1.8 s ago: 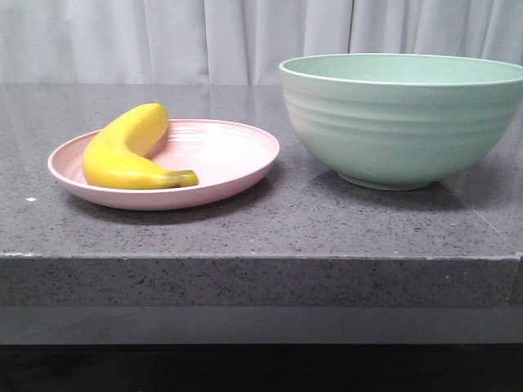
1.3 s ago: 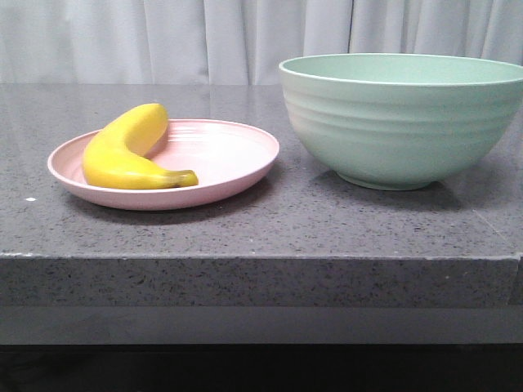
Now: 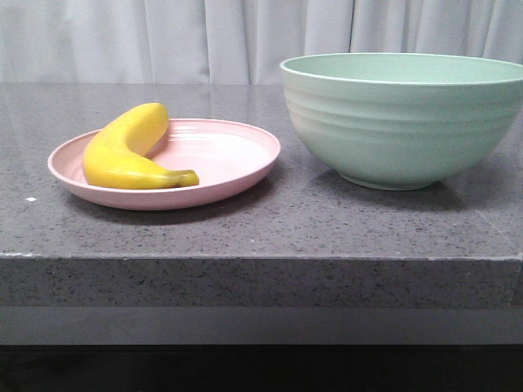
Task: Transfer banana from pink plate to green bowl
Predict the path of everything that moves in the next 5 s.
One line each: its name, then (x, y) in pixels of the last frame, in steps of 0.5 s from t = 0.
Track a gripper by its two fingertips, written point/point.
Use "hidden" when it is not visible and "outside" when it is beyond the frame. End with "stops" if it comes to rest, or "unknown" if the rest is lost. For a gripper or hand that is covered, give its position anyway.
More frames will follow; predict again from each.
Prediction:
yellow banana: (131, 150) (131, 150) (131, 150) (135, 136) (142, 113) (148, 89) hidden hidden hidden hidden hidden
robot's left gripper: outside outside outside (70, 131)/(131, 125) (94, 169)/(140, 166) (118, 139)/(146, 136) (155, 5)/outside outside outside outside outside

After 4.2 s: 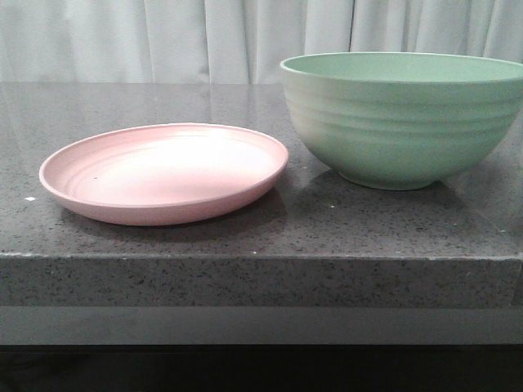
robot's right gripper: outside outside outside (371, 2)/(397, 11) outside outside outside outside outside stops

